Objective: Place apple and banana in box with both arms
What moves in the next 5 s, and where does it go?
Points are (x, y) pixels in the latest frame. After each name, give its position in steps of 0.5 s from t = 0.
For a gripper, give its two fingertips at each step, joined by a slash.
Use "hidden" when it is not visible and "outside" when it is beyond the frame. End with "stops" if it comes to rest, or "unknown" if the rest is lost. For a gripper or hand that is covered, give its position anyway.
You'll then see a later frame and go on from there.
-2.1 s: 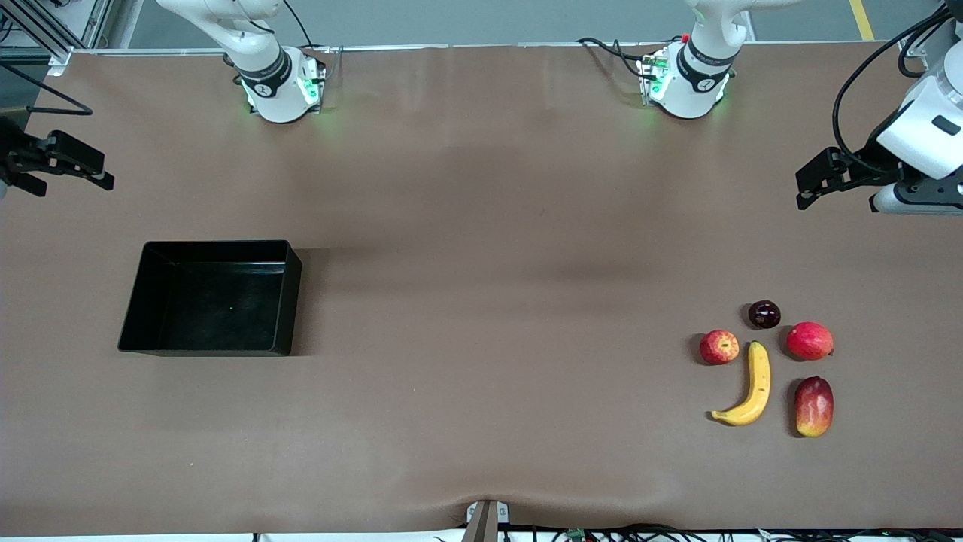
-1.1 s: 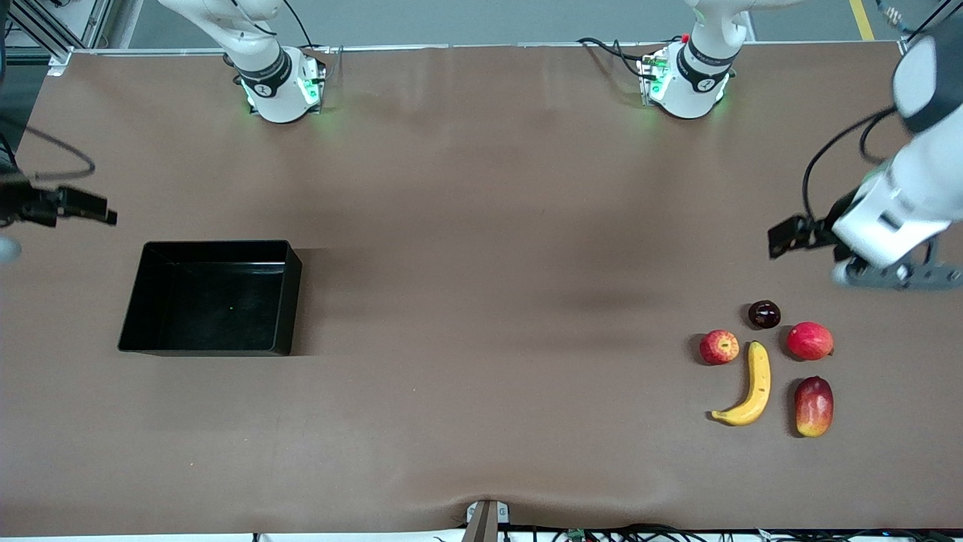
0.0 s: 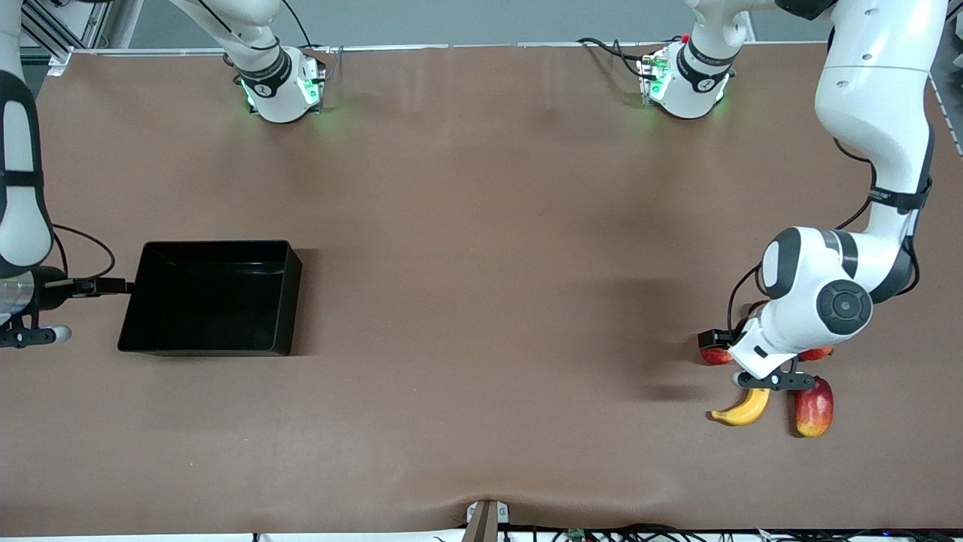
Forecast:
black box: (211, 298) (211, 297) (214, 291) (214, 283) (254, 279) (353, 272) (453, 282) (522, 295) (531, 297) stops
red apple: (719, 348) (719, 348) (719, 348) (739, 339) (744, 323) (737, 306) (686, 286) (641, 269) hidden hidden hidden
robot's left gripper: (705, 346)/(748, 347) (703, 350)/(743, 348) (708, 350)/(735, 349) (728, 342)/(758, 341) (732, 323)/(765, 323) (723, 302)/(758, 303) (670, 283)/(704, 282) (615, 266)/(648, 263) (577, 278)/(607, 277) (558, 287)/(585, 285) (553, 289)/(588, 286)
robot's right gripper: (90, 292)/(130, 288) (126, 293)/(156, 289) (145, 289)/(147, 289) (139, 283)/(141, 283) (173, 278)/(175, 277) (275, 268)/(277, 268) (382, 269)/(384, 269) (454, 275)/(457, 276) (457, 278)/(476, 279) (396, 270)/(440, 275) (256, 276)/(302, 284)

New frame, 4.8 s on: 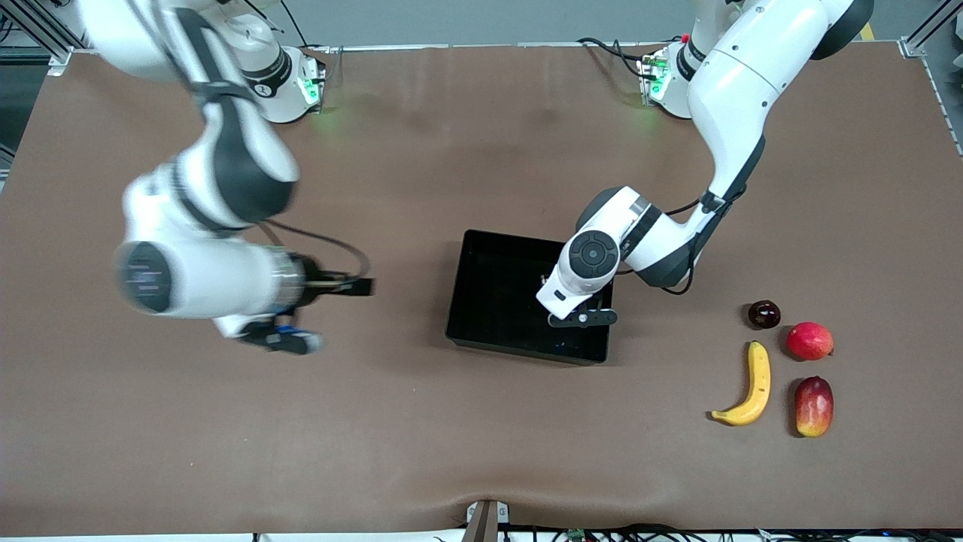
yellow banana: (749, 387) (749, 387) (749, 387) (749, 387) (749, 387) (752, 387) (751, 391) (693, 369) (579, 326) (517, 296) (508, 294)
robot's left gripper: (557, 287)/(584, 285) (562, 299)/(605, 295) (656, 319)/(706, 313) (742, 354)/(791, 358) (742, 370)/(783, 379) (754, 376)/(783, 382) (756, 382)/(773, 386) (706, 353)/(727, 357) (583, 308)/(602, 309) (519, 274)/(536, 274) (507, 284)/(523, 284)
robot's right gripper: (324, 278)/(369, 284) (186, 255)/(234, 264) (66, 218)/(127, 218) (66, 177)/(130, 174) (28, 161)/(98, 158) (33, 164)/(98, 160) (38, 166)/(103, 162) (38, 169)/(102, 166) (32, 182)/(95, 181) stops

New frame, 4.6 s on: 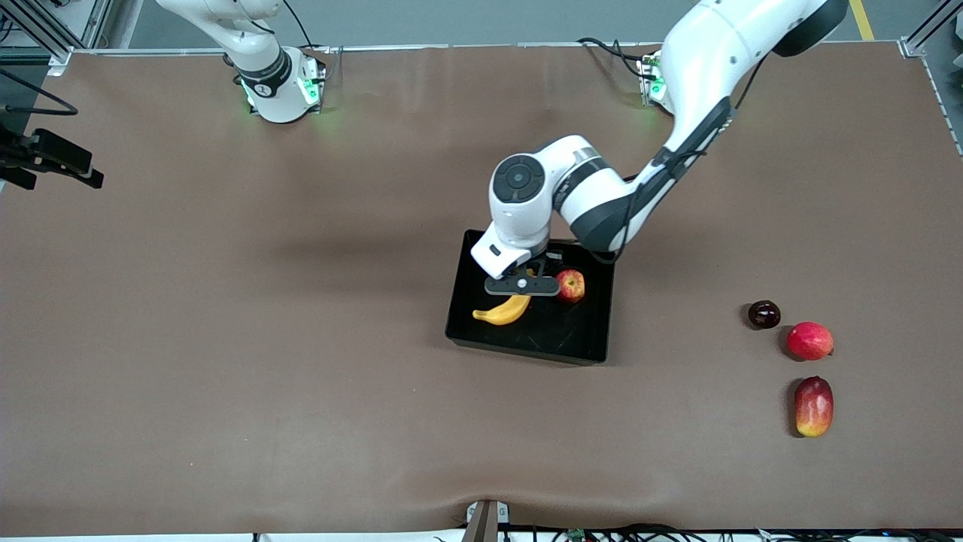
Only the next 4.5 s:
robot's left gripper: (516, 275)/(533, 275) (508, 285)/(524, 285) (506, 288)/(525, 286) (512, 318)/(556, 311) (639, 324)/(693, 312) (743, 293)/(804, 282) (797, 252)/(861, 247) (785, 217)/(853, 212) (778, 211)/(842, 207) (777, 211)/(840, 207)

